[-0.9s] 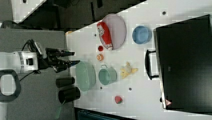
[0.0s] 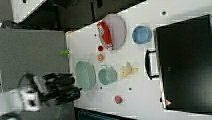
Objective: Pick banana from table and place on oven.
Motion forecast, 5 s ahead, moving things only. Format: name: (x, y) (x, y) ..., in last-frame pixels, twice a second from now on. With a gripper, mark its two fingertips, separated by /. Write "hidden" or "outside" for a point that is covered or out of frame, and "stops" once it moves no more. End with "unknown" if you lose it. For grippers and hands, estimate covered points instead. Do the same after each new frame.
yellow plush peeled banana: (128, 70) (128, 70) (128, 70) (127, 70) (123, 69) (119, 67) (113, 66) (104, 63) (113, 64) (141, 71) (168, 78)
black two-finger gripper: (73, 75)/(82, 89) (98, 72)/(106, 85) (115, 69)/(123, 80) (119, 66)/(126, 76) (117, 67)/(123, 74) (115, 67)/(119, 72) (111, 67)/(114, 70) (100, 64)/(106, 69) (103, 60)/(110, 68) (118, 57)/(129, 67) (134, 53)/(148, 66)

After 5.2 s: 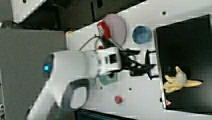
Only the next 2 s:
black two-finger gripper: (140, 52)/(156, 65) (88, 58)/(99, 73) (73, 64)/(82, 80) (72, 70)/(80, 88) (72, 73)/(79, 92)

